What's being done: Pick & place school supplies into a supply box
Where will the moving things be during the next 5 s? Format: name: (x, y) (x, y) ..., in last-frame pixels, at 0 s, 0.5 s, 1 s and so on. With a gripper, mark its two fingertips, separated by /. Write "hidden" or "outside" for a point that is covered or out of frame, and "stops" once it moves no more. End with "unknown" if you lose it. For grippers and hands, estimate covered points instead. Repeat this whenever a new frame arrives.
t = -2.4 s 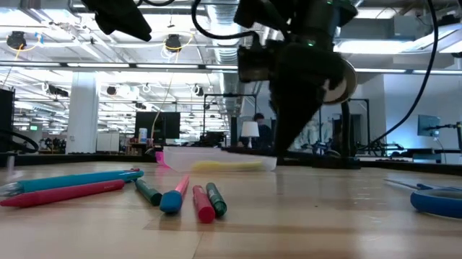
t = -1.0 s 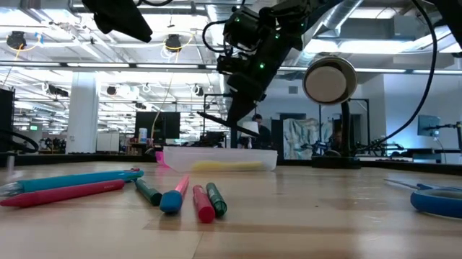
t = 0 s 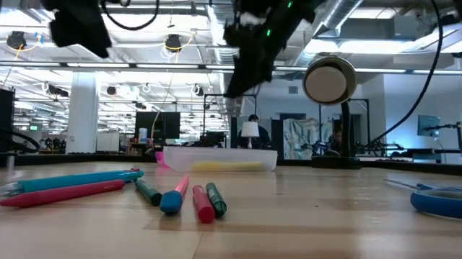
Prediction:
robot's left gripper: (107, 56)/(108, 48) (4, 74)/(12, 65) outside outside outside outside outside outside outside outside (38, 137)/(38, 137)
robot's right gripper: (228, 97)/(230, 99) (239, 38)/(241, 42) (248, 29)/(249, 33) (249, 30)/(250, 34) (249, 30)/(250, 34) (249, 31)/(250, 34) (251, 33)/(252, 36) (251, 33)/(252, 36) (250, 32)/(251, 35) (249, 27)/(251, 32) (246, 16)/(248, 21)

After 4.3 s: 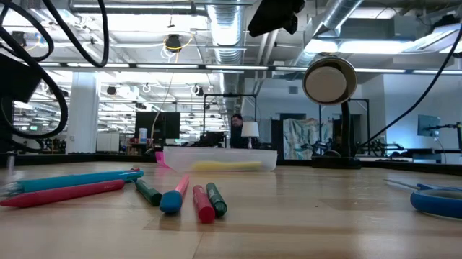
dark green crayon: hidden (10, 147) (97, 124) (171, 108) (192, 107) hidden hidden hidden hidden hidden hidden
robot's left gripper: outside outside (109, 119)/(109, 118) (182, 106)/(183, 105) (196, 102)/(196, 101) (200, 123)/(201, 123) (199, 124)/(201, 123) (197, 111)/(198, 104) (172, 95)/(169, 86) (142, 81)/(138, 69) (116, 56)/(113, 40)
robot's right gripper: (249, 30)/(251, 34) (248, 20)/(249, 25) (242, 2)/(243, 8) outside outside outside outside/(245, 6) (268, 41)/(272, 47) (221, 14)/(227, 25) (208, 71)/(219, 83) (237, 82)/(248, 93)

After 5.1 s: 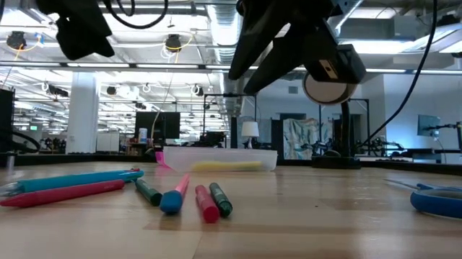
dark green crayon: (220, 199) (220, 199) (220, 199) (220, 199) (220, 199) (220, 199) (220, 199) (220, 199) (232, 198) (248, 198) (254, 196)
red crayon: (207, 204) (207, 204) (207, 204) (207, 204) (207, 204) (207, 204) (207, 204) (207, 204) (222, 203) (240, 201) (244, 201)
robot's left gripper: (112, 54)/(108, 37) (93, 48)/(85, 31) (85, 48)/(76, 31) (87, 51)/(78, 35) (88, 52)/(79, 37) (87, 52)/(79, 37) (86, 54)/(77, 39) (85, 56)/(77, 41) (83, 59)/(75, 45) (81, 61)/(73, 48) (79, 64)/(71, 52)
robot's right gripper: (235, 81)/(246, 93) (218, 90)/(230, 101) (197, 126)/(220, 145) (221, 145)/(255, 166) (224, 148)/(246, 161) (213, 166)/(235, 178) (222, 186)/(245, 197) (210, 179)/(233, 191) (205, 216)/(232, 221) (231, 216)/(251, 218) (222, 198)/(239, 200)

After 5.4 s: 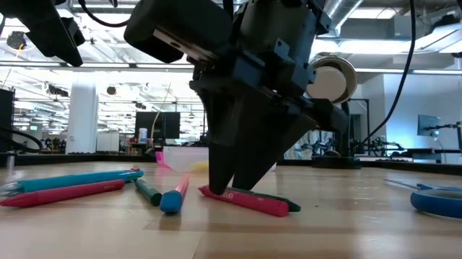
dark green crayon: (256, 196) (256, 196) (256, 196) (256, 196) (267, 195) (308, 193) (289, 189) stops
red crayon: (245, 201) (245, 201) (245, 201) (246, 201) (261, 200) (303, 196) (281, 192) (268, 193) stops
robot's right gripper: (221, 193)/(238, 196) (243, 186)/(258, 188) (242, 186)/(257, 187) (230, 192)/(246, 194) (245, 200)/(259, 200) (292, 199)/(304, 197) (261, 172)/(273, 171) (269, 176)/(281, 175) (302, 201)/(313, 198) (300, 198)/(301, 197) (296, 190)/(297, 190)

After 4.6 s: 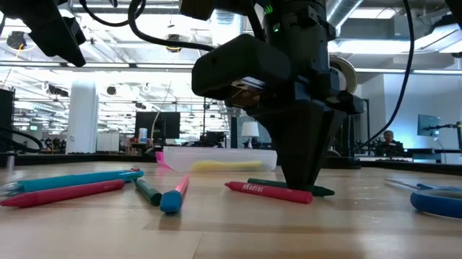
dark green crayon: (291, 187) (285, 173) (254, 118) (219, 105) hidden hidden hidden hidden hidden hidden hidden
robot's left gripper: (82, 64)/(74, 52) (87, 63)/(80, 53) (92, 63)/(85, 53) (94, 63)/(86, 55) (106, 56)/(106, 44) (108, 56)/(109, 45) (101, 76)/(97, 67) (57, 96)/(47, 88) (64, 81)/(56, 69) (76, 72)/(70, 55) (79, 87)/(75, 66)
robot's right gripper: (298, 198)/(301, 197) (295, 182)/(295, 181) (251, 113)/(252, 113) (227, 110)/(227, 110) (234, 118)/(234, 118) (232, 118)/(233, 118) (213, 105)/(215, 106) (202, 85)/(205, 86) (218, 16)/(221, 17) outside outside

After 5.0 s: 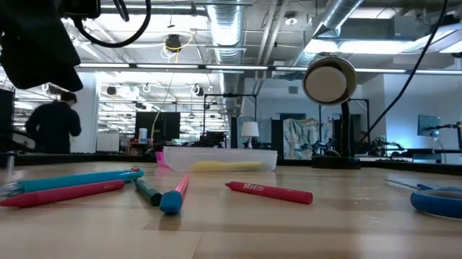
teal pen: (71, 181) (71, 181) (71, 181) (71, 181) (72, 181) (66, 179) (57, 176) (55, 170) (77, 147) (131, 138) (186, 129)
red crayon: (62, 194) (62, 194) (62, 194) (62, 194) (59, 193) (47, 191) (32, 188) (22, 187) (32, 188) stops
robot's left gripper: (79, 87)/(75, 66) (91, 105)/(95, 88) (91, 164)/(101, 151) (99, 173)/(110, 163) (97, 190)/(106, 186) (85, 184)/(89, 186) (46, 186)/(44, 191) (40, 187)/(38, 188) (89, 149)/(87, 150) (182, 115)/(183, 116) (207, 122)/(209, 123)

